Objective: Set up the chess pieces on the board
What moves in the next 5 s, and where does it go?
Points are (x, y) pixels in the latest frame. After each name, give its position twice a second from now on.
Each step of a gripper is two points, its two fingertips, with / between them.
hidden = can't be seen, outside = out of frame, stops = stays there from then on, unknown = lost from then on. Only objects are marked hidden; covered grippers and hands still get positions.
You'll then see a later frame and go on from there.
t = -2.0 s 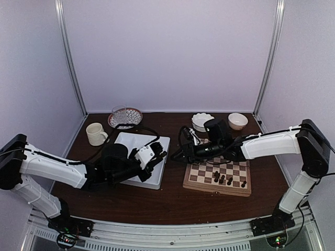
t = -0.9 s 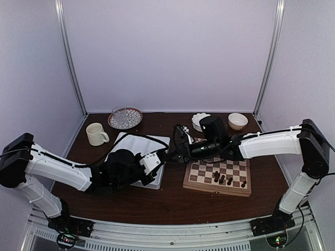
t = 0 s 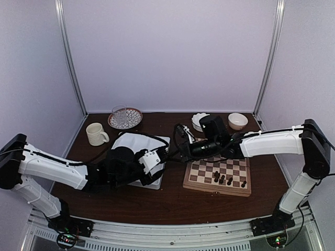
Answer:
dark chess knight: hidden (166, 154) (164, 154) (186, 160) (209, 166) (231, 171) hidden hidden hidden hidden (237, 183)
robot's left gripper: (158, 154)/(166, 168) (158, 156)/(164, 167) (154, 154)/(161, 165) (155, 157)/(156, 159) (153, 157)/(154, 159) (155, 159)/(156, 161) (156, 160)/(157, 162) stops
robot's right gripper: (167, 158)/(168, 159) (169, 153)/(170, 153) (167, 154)/(168, 154) (166, 155)/(167, 155) (190, 148)/(191, 147) (233, 169)/(235, 169) (241, 178)/(243, 178) (237, 180)/(238, 180) (236, 181)/(238, 180) (237, 182)/(239, 181) (235, 183)/(240, 181)

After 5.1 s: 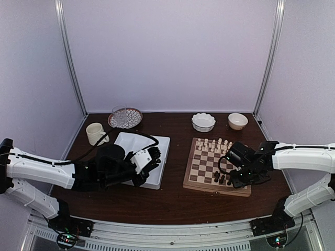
dark chess pawn: hidden hidden hidden hidden hidden (167, 164) (172, 161) (152, 170) (148, 170) stops
robot's left gripper: (156, 162)/(157, 164) (156, 163)/(158, 165) (161, 168)/(162, 170) (163, 172)/(163, 175) (163, 172)/(164, 175) (161, 167)/(165, 179) (148, 154)/(153, 169) (147, 160)/(149, 173) (147, 162)/(148, 174) (147, 165)/(148, 173) (147, 167)/(147, 169)
robot's right gripper: (234, 183)/(241, 181) (232, 166)/(239, 164) (188, 171)/(197, 169) (164, 170)/(171, 169) (160, 172)/(166, 172) (164, 171)/(167, 171) (170, 160)/(172, 160) (154, 170)/(155, 170) (150, 170)/(151, 170) stops

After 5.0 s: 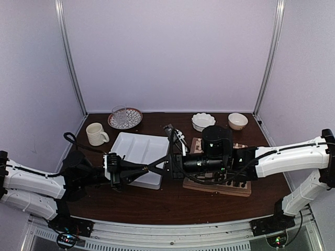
dark chess pawn: (147, 168) (160, 159) (189, 158) (190, 176) hidden (192, 177) (192, 177) (192, 177) (192, 177) hidden hidden
robot's left gripper: (147, 167)/(147, 169) (157, 159)/(158, 161) (185, 157)/(186, 158) (188, 175)/(189, 176) (189, 173)/(190, 174) (191, 175)/(192, 176) (189, 174)/(194, 179) (166, 148)/(174, 156) (129, 145)/(140, 152) (112, 134)/(132, 143) (112, 134)/(133, 143)
robot's right gripper: (148, 168)/(151, 167) (175, 151)/(185, 148) (215, 124)/(229, 122) (233, 131)/(247, 130) (241, 129)/(254, 130) (247, 127)/(260, 130) (246, 127)/(260, 130) (230, 130)/(244, 129) (198, 149)/(209, 142) (187, 175)/(195, 168) (187, 178)/(193, 172)

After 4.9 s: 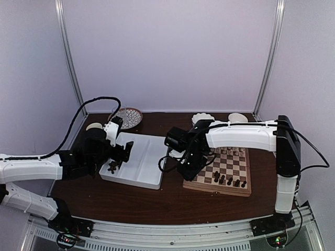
robot's right gripper: (187, 179)/(193, 172) (189, 176)/(194, 171) (190, 176)/(194, 173) (192, 177)/(194, 174) (191, 177)/(194, 174) (192, 176)/(194, 175) (207, 160)/(209, 159) (240, 165)/(242, 165) (244, 175)/(246, 174) (241, 178)/(243, 178) (242, 178)/(244, 178)

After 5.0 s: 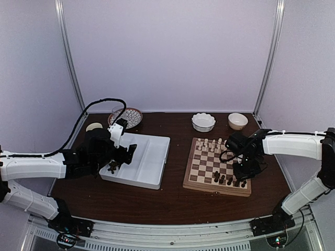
dark brown chess piece: (119, 165) (119, 165) (119, 165) (119, 165) (119, 165) (119, 165) (119, 165) (119, 165) hidden (122, 157) (130, 152)
robot's left gripper: (117, 136)/(136, 146) (117, 136)/(136, 146) (117, 136)/(136, 146) (116, 137)/(136, 146) (113, 141)/(127, 147) (112, 149)/(120, 152) (113, 158)/(120, 161) (115, 158)/(121, 161) (117, 159)/(120, 160) (119, 151)/(122, 152) (133, 147)/(134, 147)
robot's right gripper: (242, 178)/(244, 178) (243, 177)/(245, 177) (241, 178)/(246, 177) (243, 169)/(249, 168) (222, 137)/(230, 135) (215, 139)/(223, 137) (215, 134)/(223, 132) (214, 134)/(222, 132) (214, 133)/(222, 132) (210, 137)/(218, 135) (191, 147)/(202, 135)

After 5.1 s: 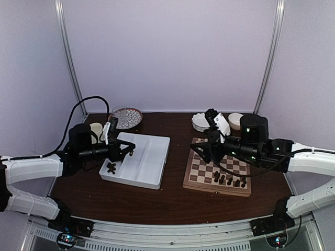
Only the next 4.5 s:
dark brown chess piece: (131, 152) (149, 147) hidden hidden hidden hidden (198, 133) (181, 145) (164, 171) (159, 178)
robot's left gripper: (133, 145)/(135, 146) (149, 141)/(151, 140) (171, 144)/(173, 143) (183, 144)/(184, 143) (184, 146)/(185, 145) (182, 144)/(184, 142) (153, 138)/(157, 133) (141, 135)/(148, 144) (151, 164)/(154, 181) (153, 167)/(155, 184)
robot's right gripper: (190, 146)/(204, 133) (207, 139)/(222, 125) (186, 163)/(199, 146) (181, 161)/(193, 147) (183, 157)/(189, 150) (189, 150)/(190, 149) (200, 140)/(201, 139) (181, 154)/(182, 153) (169, 173)/(169, 172) (164, 180)/(165, 179)

